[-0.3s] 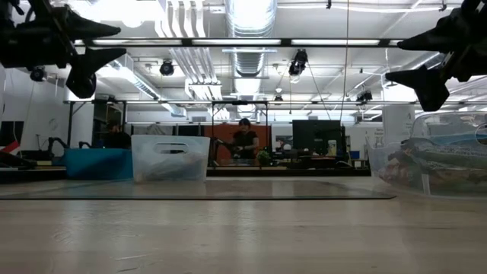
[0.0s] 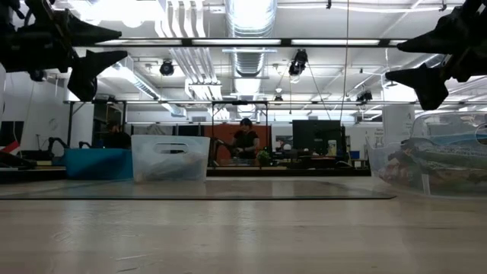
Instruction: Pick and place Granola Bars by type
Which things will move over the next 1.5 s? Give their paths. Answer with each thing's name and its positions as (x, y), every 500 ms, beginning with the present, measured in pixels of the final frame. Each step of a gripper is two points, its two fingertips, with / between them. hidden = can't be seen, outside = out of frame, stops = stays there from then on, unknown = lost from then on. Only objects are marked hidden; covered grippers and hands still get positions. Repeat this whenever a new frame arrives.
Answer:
robot's left gripper: (127, 55)/(123, 39) (127, 66)/(123, 52) (127, 77)/(123, 65) (128, 87)/(125, 77)
robot's right gripper: (396, 51)/(386, 75) (394, 63)/(383, 82) (392, 75)/(382, 91) (392, 84)/(382, 96)

